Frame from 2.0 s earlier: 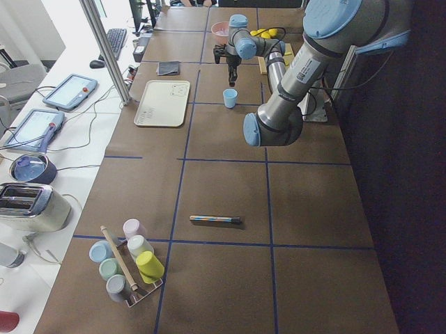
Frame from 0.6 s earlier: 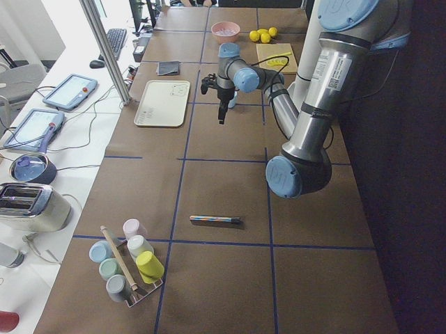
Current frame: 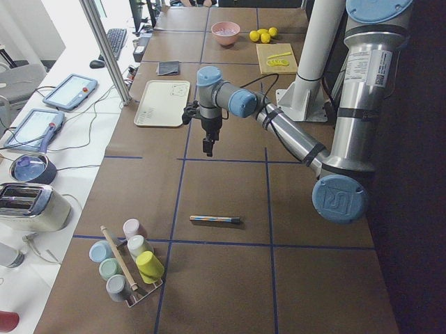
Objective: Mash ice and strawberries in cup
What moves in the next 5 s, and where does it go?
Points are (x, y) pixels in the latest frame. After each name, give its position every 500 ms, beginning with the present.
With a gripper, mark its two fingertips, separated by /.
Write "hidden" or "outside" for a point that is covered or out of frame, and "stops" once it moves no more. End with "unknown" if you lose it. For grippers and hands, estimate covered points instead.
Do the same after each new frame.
steel muddler with black tip: (215, 219) (215, 219) (215, 219) (215, 219) (215, 219) (214, 211) (211, 195) (208, 179) (209, 150) (212, 115) (215, 83)
robot's left gripper: (209, 158)/(216, 143) (198, 193)/(204, 173) (189, 217)/(193, 195) (193, 226)/(197, 206) (197, 229)/(201, 210) (198, 224)/(200, 214) (196, 212)/(198, 206) (191, 182)/(194, 176) (190, 135)/(194, 131) (203, 99)/(209, 95) (207, 72)/(212, 70)

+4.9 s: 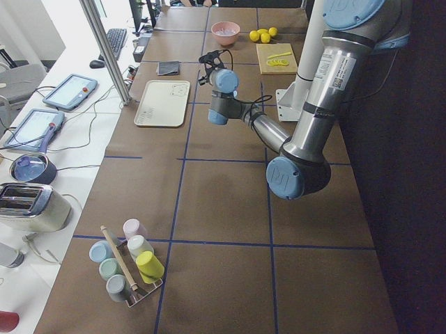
steel muddler with black tip: (215, 86) (220, 72) (224, 64) (228, 70) (231, 75) (234, 80) (234, 84) (229, 84) (225, 85) (220, 88) (217, 101)
robot's left gripper: (206, 77)/(212, 75) (215, 55)/(220, 54) (219, 47)/(225, 46) (226, 55)/(231, 54) (230, 62)/(235, 62) (233, 69)/(237, 69) (234, 66)/(239, 65) (227, 50)/(232, 49) (221, 57)/(226, 57) (211, 74)/(215, 73) (206, 89)/(210, 88)

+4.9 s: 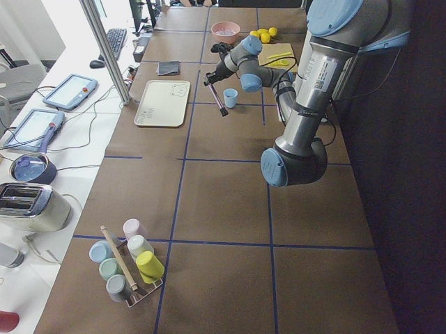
steel muddler with black tip: (216, 97) (220, 122) (224, 148) (226, 173) (222, 199) (219, 214) (218, 218) (218, 222) stops
robot's left gripper: (205, 86)/(209, 85) (208, 113)/(212, 111) (209, 150)/(211, 147) (208, 176)/(210, 172) (202, 206)/(204, 200) (203, 221)/(204, 215) (201, 227)/(202, 221) (199, 227)/(203, 210) (190, 230)/(197, 210) (194, 232)/(200, 207) (195, 242)/(200, 216)

